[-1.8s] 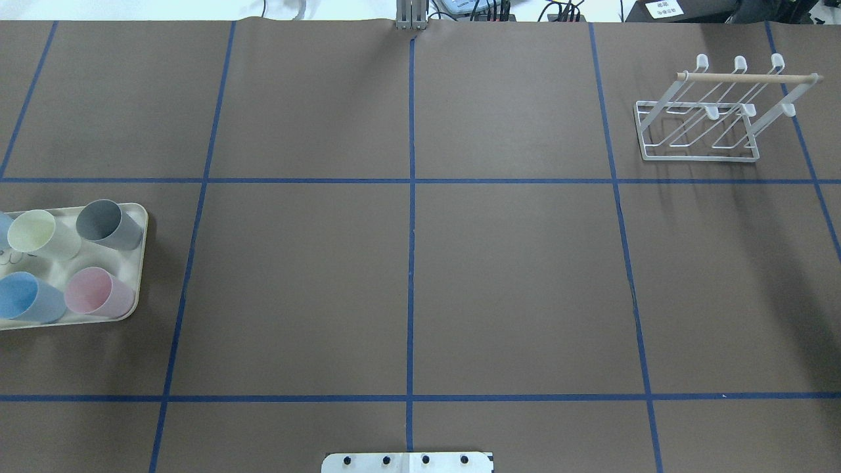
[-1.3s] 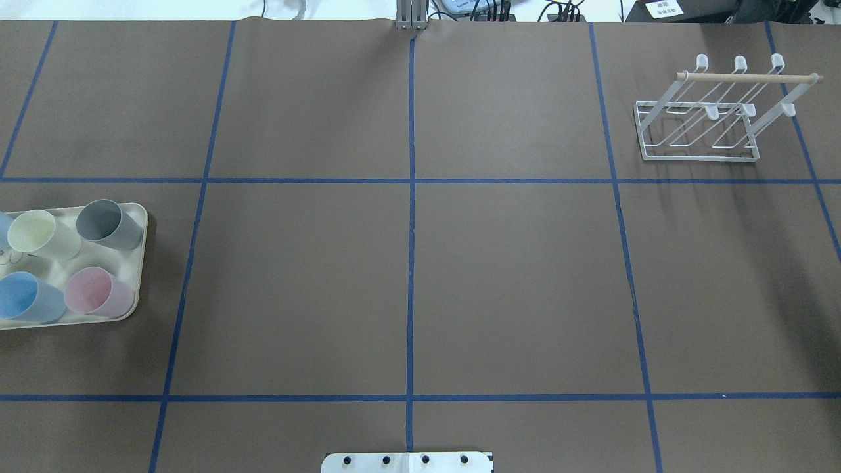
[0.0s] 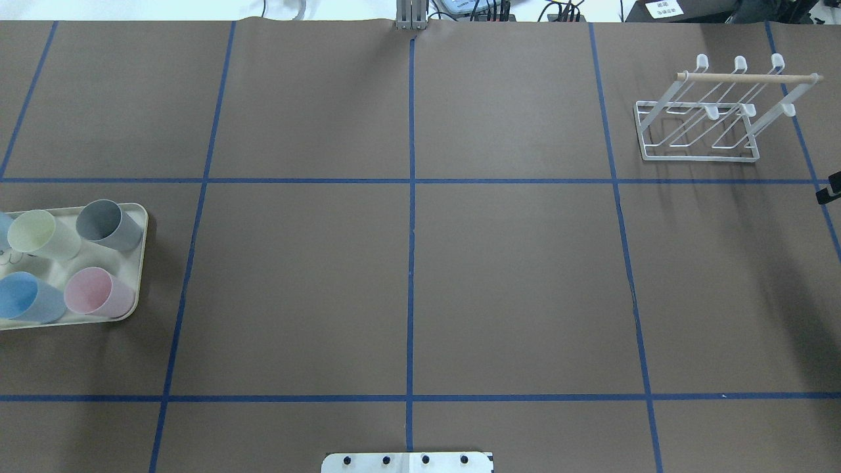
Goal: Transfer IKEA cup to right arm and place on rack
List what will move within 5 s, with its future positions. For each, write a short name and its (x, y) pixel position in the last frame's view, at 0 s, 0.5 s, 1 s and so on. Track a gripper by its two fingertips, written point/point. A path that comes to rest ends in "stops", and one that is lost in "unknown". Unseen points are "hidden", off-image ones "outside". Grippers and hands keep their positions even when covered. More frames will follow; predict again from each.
yellow cup: hidden hidden hidden hidden hidden (0, 185) (36, 142) (95, 105) (182, 115) (271, 127) (323, 127)
robot's left gripper: outside outside outside outside outside outside outside (57, 111)/(58, 110) (156, 128)/(157, 128) (254, 150)/(254, 149) (312, 150)/(313, 149)
robot's right gripper: (818, 199)/outside (814, 201)/outside (813, 202)/outside (811, 201)/outside (800, 195)/outside (746, 188)/(784, 189) (662, 169)/(696, 178) (569, 149)/(603, 166) (504, 150)/(538, 171) (470, 148)/(506, 175) (461, 142)/(491, 175)

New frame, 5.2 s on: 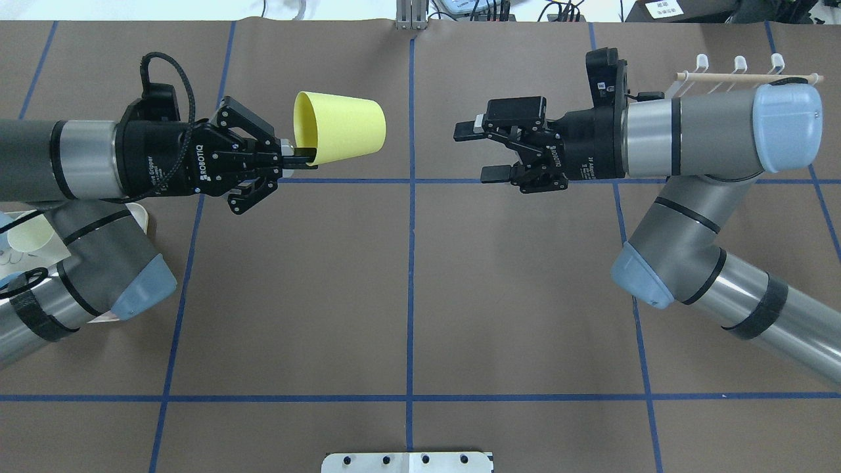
yellow cup: (339, 127) (351, 143) (362, 154) (384, 161) (395, 167) (392, 174) (443, 109) (561, 59) (678, 53) (733, 75) (745, 89)
robot's left gripper: (319, 158)/(319, 156) (331, 176)/(331, 174) (346, 182)/(345, 180) (367, 193)/(366, 191) (379, 203)/(378, 202) (382, 226)/(372, 186) (340, 192)/(321, 136) (292, 146)/(280, 100) (234, 120)/(240, 82) (209, 112)/(220, 75) (187, 102)/(199, 66)
robot's right gripper: (458, 135)/(482, 173) (443, 125)/(456, 174) (419, 130)/(430, 183) (413, 137)/(424, 189) (408, 136)/(419, 186) (404, 146)/(411, 183) (446, 90)/(451, 128) (561, 25)/(575, 49) (680, 39)/(701, 50) (733, 57)/(756, 63) (743, 97)/(768, 98)

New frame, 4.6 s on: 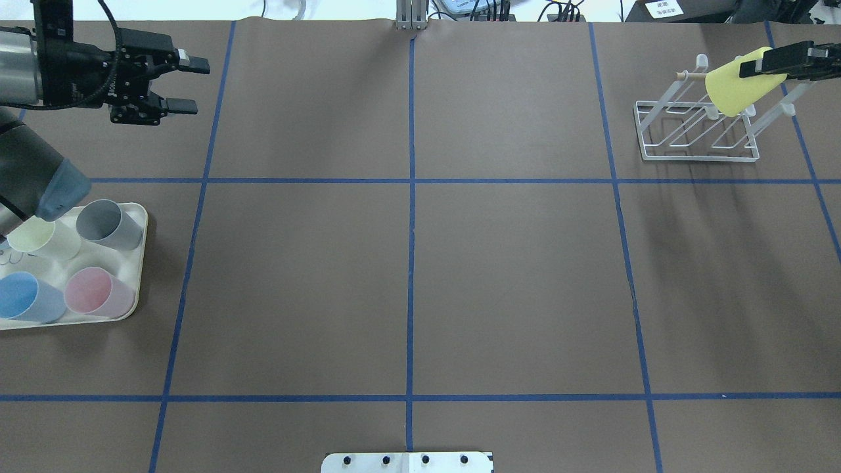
yellow cup: (745, 81) (745, 91) (744, 101) (741, 109) (726, 115) (714, 120) (708, 123) (699, 127) stops
robot's left gripper: (199, 106)/(210, 69) (186, 102)/(198, 66) (184, 104)/(196, 68) (182, 106)/(194, 71) (181, 107)/(193, 72) (180, 108)/(193, 73) (180, 108)/(193, 73) (145, 117)/(161, 91) (55, 120)/(82, 109) outside outside
robot's right gripper: (741, 70)/(765, 75) (741, 101)/(766, 102) (737, 103)/(763, 104) (735, 99)/(761, 100) (721, 106)/(748, 107) (705, 109)/(733, 109) (703, 112)/(737, 110) stops

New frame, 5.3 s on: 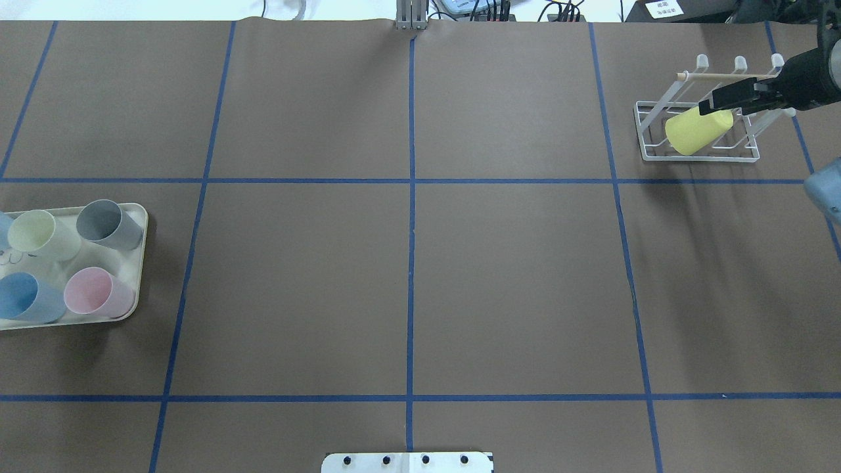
pale blue cup: (3, 236) (3, 239) (3, 235) (7, 195) (11, 155) (67, 117) (276, 122) (364, 143) (388, 159) (402, 173) (416, 187)
robot's left gripper: outside outside outside outside outside (114, 116)/(115, 115) (282, 140)/(283, 139) (354, 168)/(354, 166) (381, 182)/(381, 180) (391, 195)/(391, 193) (414, 215)/(414, 213)
robot's right gripper: (700, 109)/(740, 108) (697, 110)/(736, 110) (695, 125)/(732, 132) (675, 136)/(710, 147) (659, 141)/(693, 156) (623, 140)/(651, 164) (581, 141)/(607, 171) (543, 136)/(566, 173) (497, 145)/(505, 192) (475, 150)/(474, 203) (462, 149)/(462, 204)

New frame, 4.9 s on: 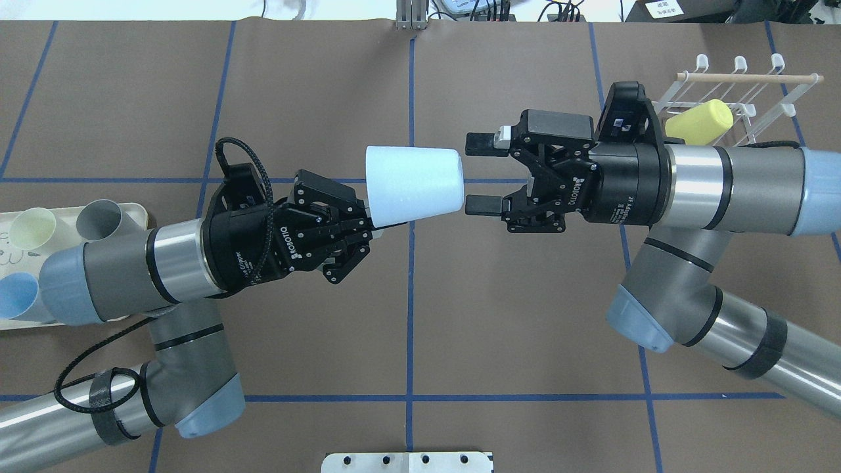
pale blue cup: (414, 185) (426, 192) (427, 194) (434, 184) (492, 147) (594, 123) (697, 95) (752, 87) (776, 94) (775, 97) (769, 98)
robot's left gripper: (411, 214)/(411, 212) (419, 217)/(419, 215) (420, 222)/(418, 211) (410, 232)/(398, 180) (334, 165)/(320, 112) (190, 89)/(190, 45) (95, 53)/(110, 21) (45, 49)/(69, 27) (10, 53)/(39, 38) (2, 59)/(32, 45) (2, 60)/(31, 46)
robot's right gripper: (464, 148)/(464, 203) (455, 155)/(456, 209) (445, 165)/(446, 203) (447, 159)/(448, 198) (489, 117)/(499, 152) (592, 102)/(607, 122) (701, 80)/(722, 89) (757, 74)/(787, 74) (771, 88)/(805, 83) (767, 88)/(801, 83) (760, 86)/(793, 82)

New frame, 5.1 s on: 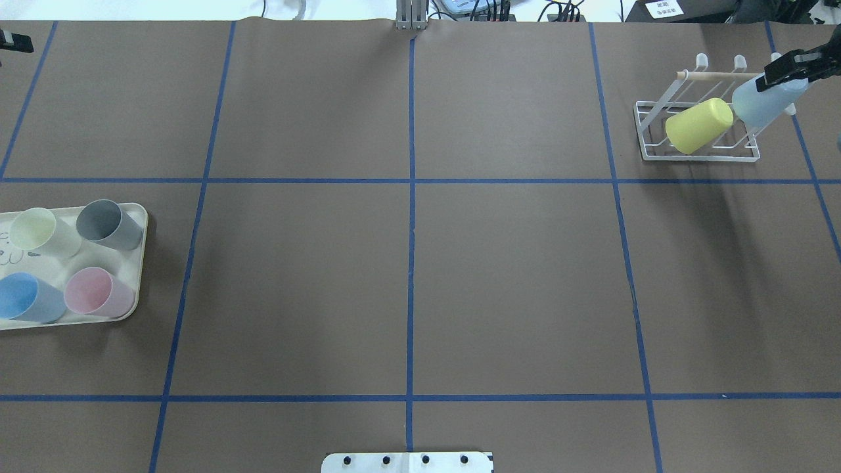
pale blue cup: (769, 99) (762, 101) (755, 108) (739, 124) stops
robot's left gripper: (1, 60)/(31, 46) (1, 60)/(30, 47) (1, 62)/(30, 48) outside/(26, 50) outside outside outside outside outside outside/(11, 302) (6, 305)/(9, 305)
robot's right gripper: (759, 86)/(792, 82) (751, 91)/(784, 86) (746, 96)/(780, 91) (733, 94)/(779, 88) (726, 84)/(771, 78) (722, 79)/(768, 72) (724, 80)/(770, 73) (725, 84)/(770, 77) (725, 87)/(770, 81) (730, 94)/(775, 88) (736, 101)/(781, 95)

